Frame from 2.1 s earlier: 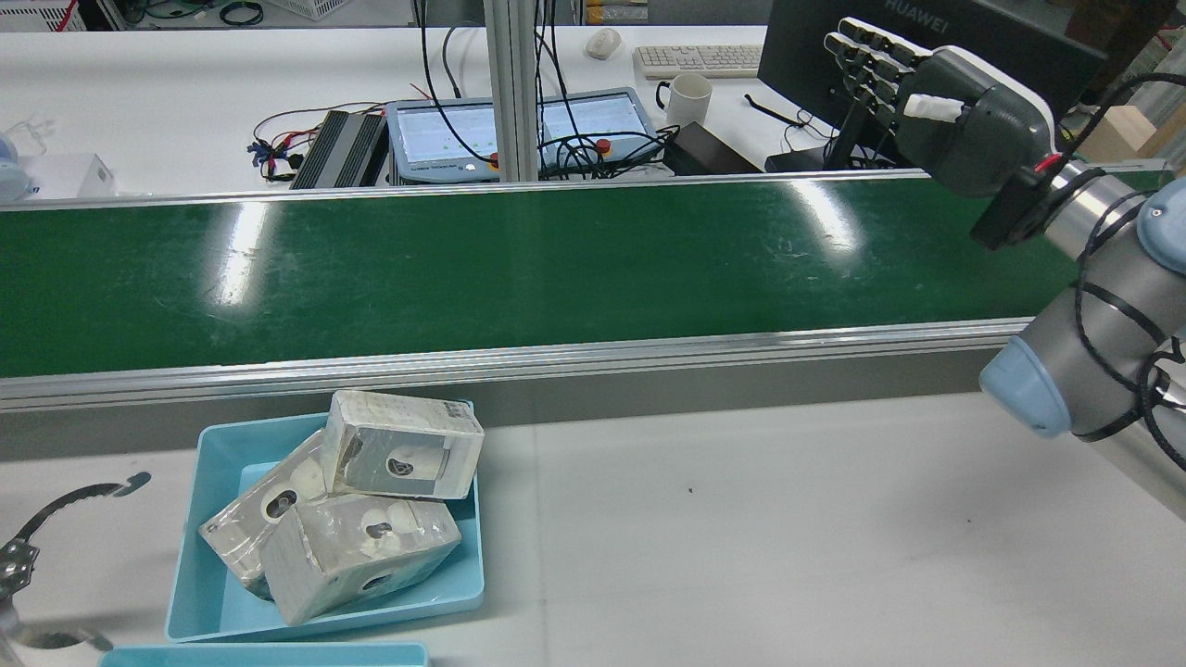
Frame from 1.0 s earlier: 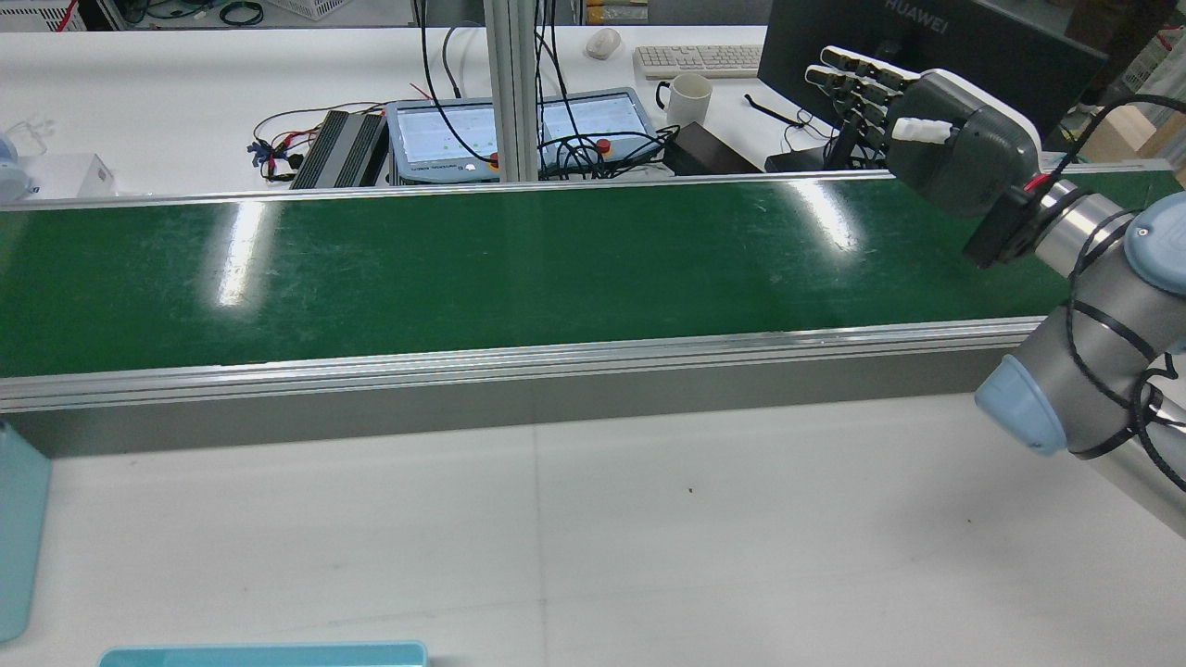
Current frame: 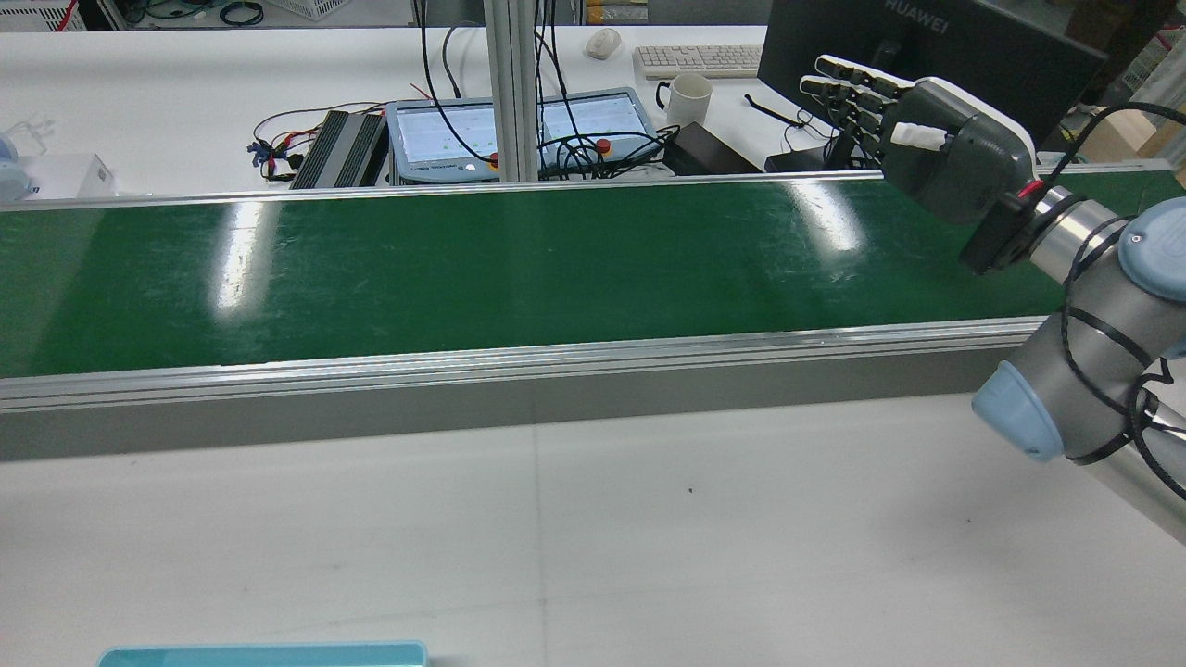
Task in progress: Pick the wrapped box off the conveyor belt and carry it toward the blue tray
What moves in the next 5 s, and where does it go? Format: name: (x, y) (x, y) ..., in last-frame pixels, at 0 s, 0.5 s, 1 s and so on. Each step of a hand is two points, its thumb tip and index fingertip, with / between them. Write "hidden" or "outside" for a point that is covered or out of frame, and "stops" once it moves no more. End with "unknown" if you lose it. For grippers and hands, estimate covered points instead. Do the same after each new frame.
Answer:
wrapped white box: hidden hidden hidden (3, 235) (13, 225) (26, 214) (44, 205) (69, 201) (100, 200) (135, 198) (170, 197)
blue plastic tray: (263, 660) (283, 615) (317, 506) stops
five-fingered robot hand: (893, 133)/(817, 61) (882, 140)/(808, 74) (874, 148)/(801, 83) (873, 150)/(801, 83) (874, 149)/(801, 82) stops

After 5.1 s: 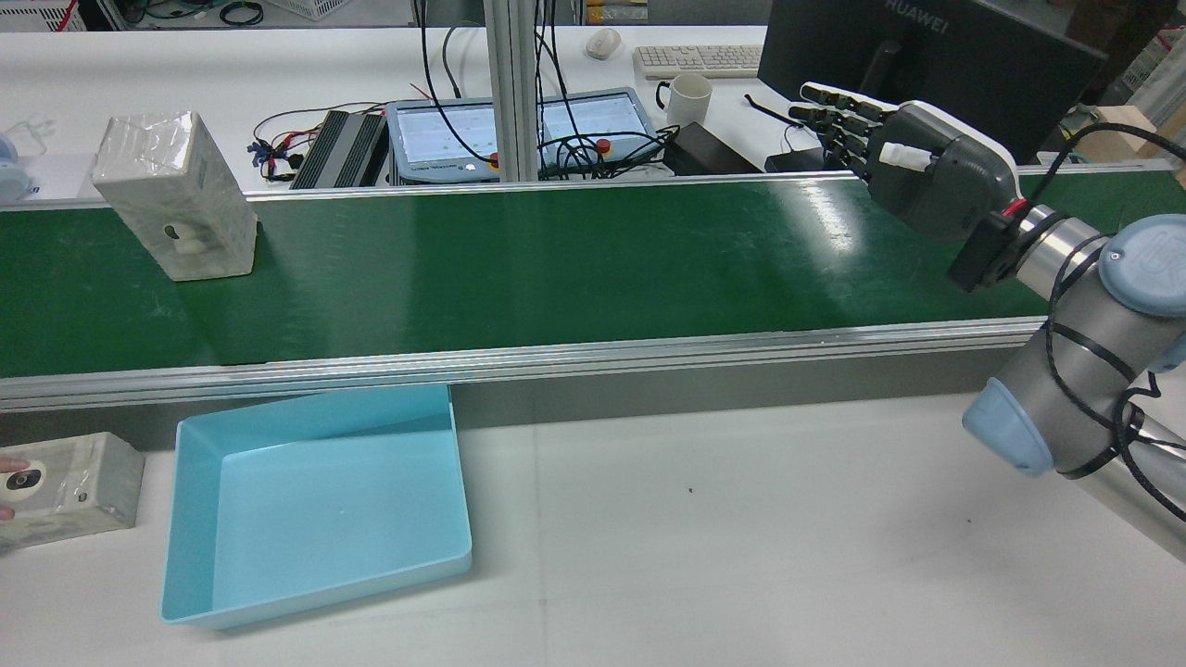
wrapped white box: (174, 196) (211, 195) (248, 193) (287, 191) (324, 189) (361, 187) (399, 185) (433, 185) (469, 183) (505, 182) (541, 182)
five-fingered robot hand: (882, 152)/(804, 87) (818, 146)/(756, 81) (755, 140)/(708, 74) (662, 160)/(638, 84) (635, 183)/(602, 101) (606, 177)/(582, 94) (602, 186)/(576, 108) (589, 191)/(571, 108) (562, 193)/(553, 96) (551, 196)/(547, 103) (540, 200)/(542, 110)

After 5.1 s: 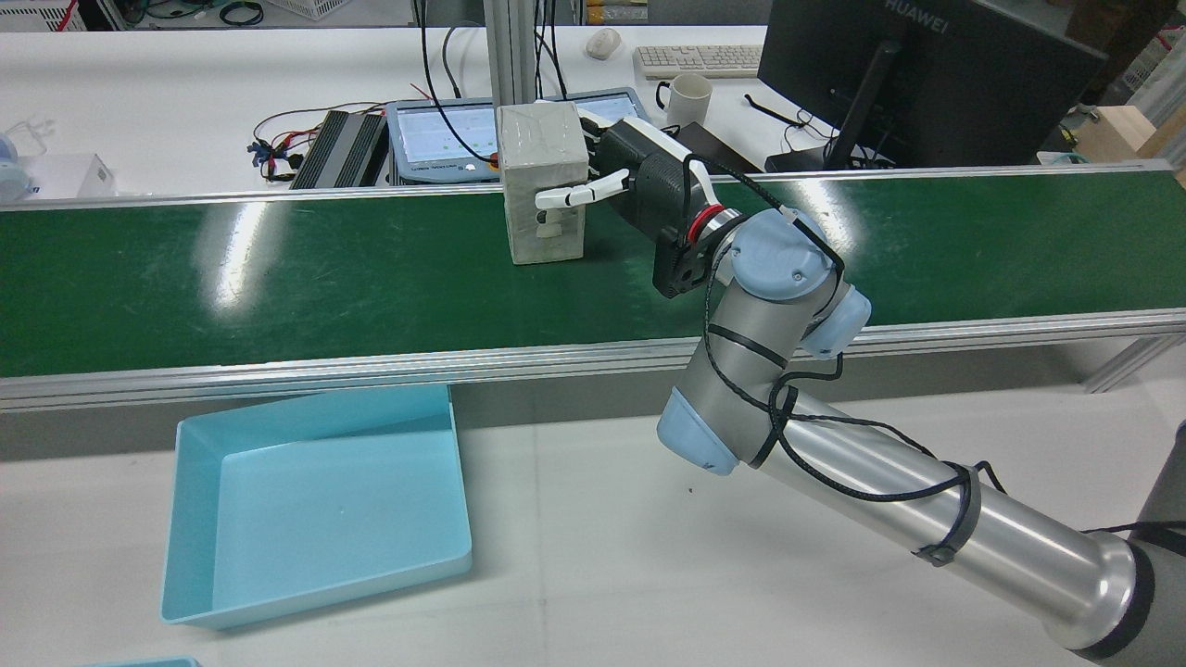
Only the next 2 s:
wrapped white box: (545, 182) (517, 189) (489, 196) (415, 297) (350, 393)
blue plastic tray: (148, 663) (198, 657) (248, 650) (289, 644) (317, 639)
five-fingered robot hand: (539, 200)/(541, 111) (507, 198)/(517, 108) (476, 195)/(492, 105) (401, 301)/(422, 197) (337, 406)/(359, 287)

